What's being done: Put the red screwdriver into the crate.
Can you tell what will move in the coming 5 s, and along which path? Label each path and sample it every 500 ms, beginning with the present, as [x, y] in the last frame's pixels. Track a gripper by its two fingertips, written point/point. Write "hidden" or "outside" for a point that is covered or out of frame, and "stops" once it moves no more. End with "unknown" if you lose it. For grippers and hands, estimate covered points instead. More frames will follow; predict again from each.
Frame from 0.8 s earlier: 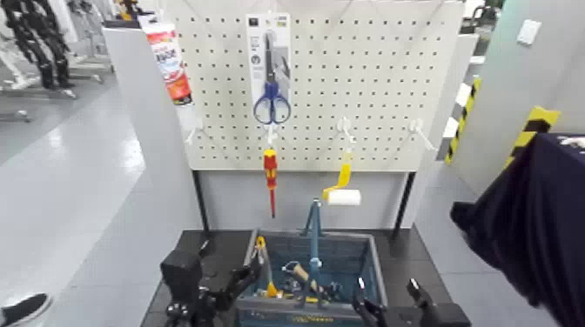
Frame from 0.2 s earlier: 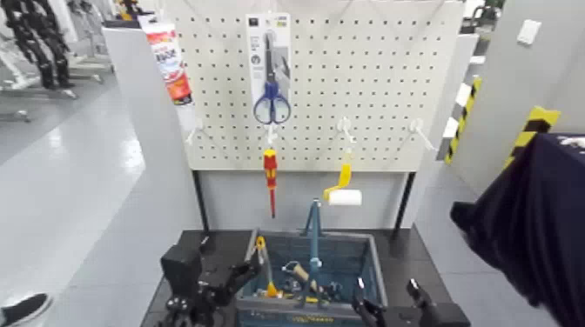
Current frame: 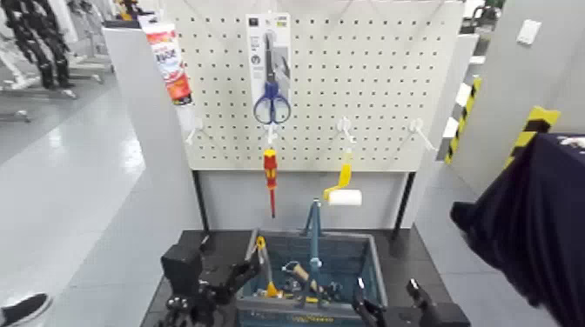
robot's left gripper: [210, 242]/[257, 251] [218, 234]/[262, 244] [220, 221]/[263, 233] [227, 198]/[266, 213] [232, 179]/[268, 195] [247, 170]/[277, 188] [253, 164]/[280, 182] [259, 164]/[283, 181] [270, 170]/[281, 177] [273, 171]/[278, 174] [277, 172]/[281, 175]
robot's right gripper: [358, 286]/[410, 285] [357, 287]/[409, 286] [357, 286]/[409, 285] [356, 285]/[408, 284] [355, 281]/[407, 280] [354, 279]/[405, 277] stops

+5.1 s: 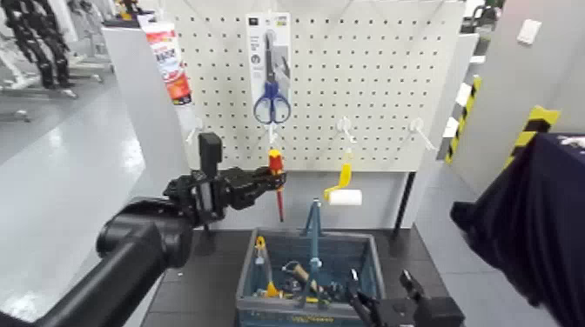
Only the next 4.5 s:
red screwdriver: [278, 180] [275, 181] [268, 180] [277, 207] [286, 235] [293, 262] [286, 283] stops
robot's left gripper: [278, 173]/[283, 176] [276, 173]/[281, 176] [268, 173]/[274, 176] [270, 203]/[275, 205] [285, 231]/[291, 232] [286, 247]/[295, 248] [262, 239]/[291, 241] [241, 217]/[279, 224] [194, 215]/[243, 222] [167, 257]/[222, 261]
robot's right gripper: [352, 278]/[403, 277] [352, 279]/[404, 278] [354, 279]/[405, 277] [353, 279]/[405, 278] [353, 280]/[404, 279] [353, 280]/[404, 279] [354, 281]/[406, 280] [356, 284]/[408, 283] [365, 291]/[420, 290] [373, 301]/[431, 299]

